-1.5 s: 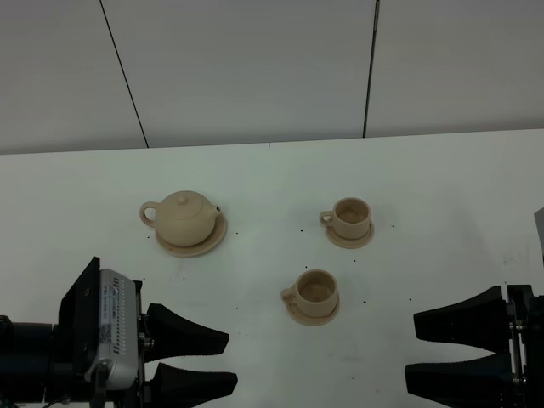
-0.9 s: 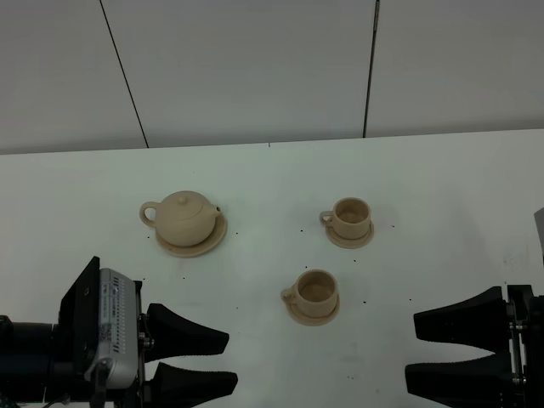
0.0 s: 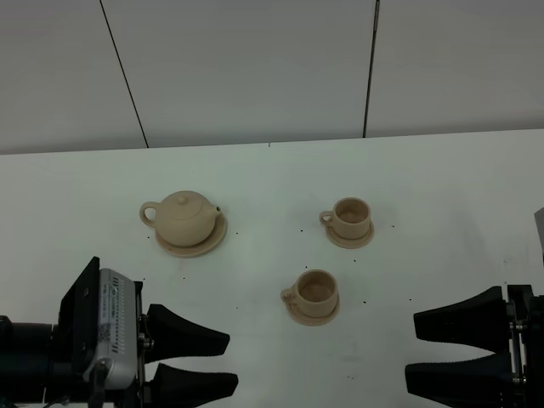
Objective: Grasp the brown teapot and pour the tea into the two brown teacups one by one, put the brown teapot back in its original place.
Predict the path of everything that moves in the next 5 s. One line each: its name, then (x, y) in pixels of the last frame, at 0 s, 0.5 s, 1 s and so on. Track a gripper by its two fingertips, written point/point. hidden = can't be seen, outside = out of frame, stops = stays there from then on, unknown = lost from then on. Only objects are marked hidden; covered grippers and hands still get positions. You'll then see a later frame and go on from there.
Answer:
left gripper: (227, 343)/(235, 383) (221, 322)/(234, 357) (216, 300)/(232, 330) (211, 281)/(230, 307) (207, 274)/(226, 300) (202, 266)/(223, 293) (191, 258)/(214, 284) (181, 250)/(205, 271) (154, 209)/(182, 225) (103, 196)/(131, 209) (40, 199)/(53, 210)
right gripper: (416, 326)/(406, 378) (453, 285)/(438, 326) (490, 244)/(471, 274) (520, 211)/(496, 232) outside outside outside outside outside outside outside

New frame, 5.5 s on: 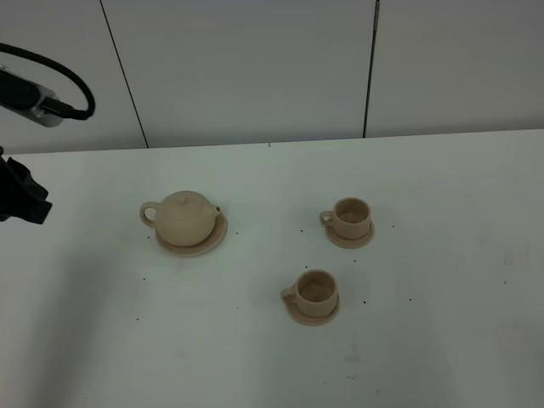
left gripper: (31, 177)/(47, 195) (45, 186)/(59, 203) (56, 185)/(67, 202) (77, 206)/(87, 221) (74, 159)/(84, 175) (89, 165)/(97, 181) (105, 172)/(112, 187) (129, 186)/(134, 201) (134, 196)/(137, 211) (131, 193)/(134, 209) (132, 182)/(135, 198)

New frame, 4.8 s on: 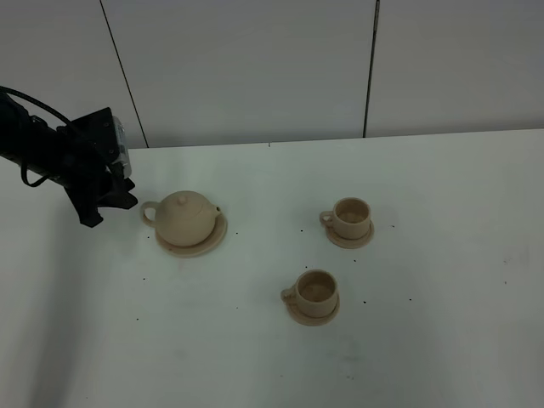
left gripper: (133, 186)/(136, 202) (128, 175)/(134, 189) (124, 167)/(130, 179) (132, 183)/(135, 197) (137, 182)/(140, 196) (131, 169)/(136, 182) (128, 175)/(132, 187) (135, 178)/(140, 189) (145, 178)/(150, 189) (152, 183)/(158, 194) (157, 189)/(162, 199)

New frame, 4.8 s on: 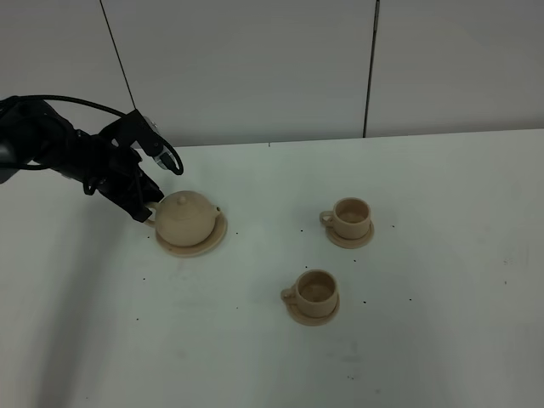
left gripper: (157, 188)/(162, 198) (156, 193)/(161, 202) (155, 197)/(160, 206) (155, 200)/(159, 210) (154, 203)/(158, 214) (151, 204)/(154, 215) (146, 199)/(150, 211) (144, 175)/(149, 186) (144, 190)/(147, 201) (141, 201)/(143, 211) (138, 199)/(141, 212)

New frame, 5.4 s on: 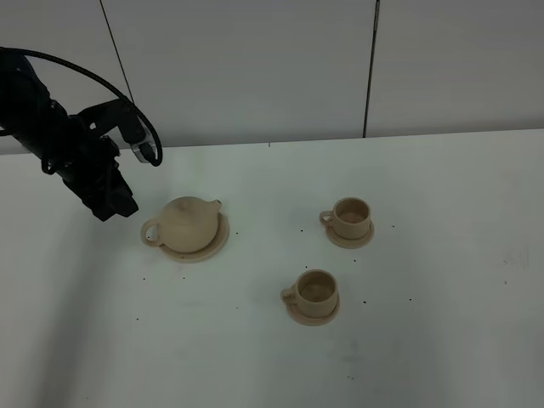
left gripper: (131, 196)/(136, 211) (133, 194)/(138, 208) (135, 193)/(140, 207) (138, 199)/(144, 214) (141, 209)/(148, 224) (142, 209)/(150, 224) (141, 210)/(148, 225) (140, 213)/(147, 228) (141, 217)/(147, 232) (143, 218)/(150, 233) (146, 218)/(153, 233)

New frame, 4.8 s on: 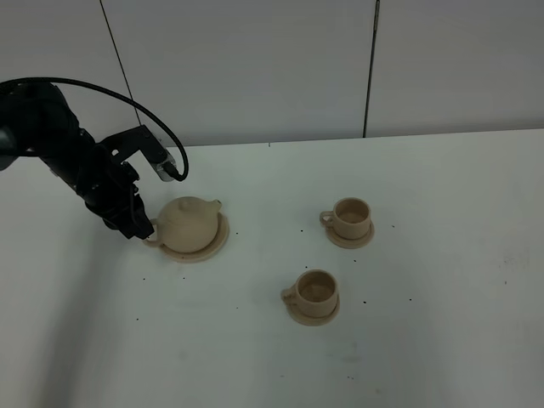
left gripper: (145, 218)/(152, 234) (147, 218)/(154, 232) (150, 219)/(157, 233) (150, 220)/(157, 234) (150, 223)/(156, 238) (152, 229)/(157, 244) (153, 225)/(157, 239) (155, 226)/(158, 235) stops

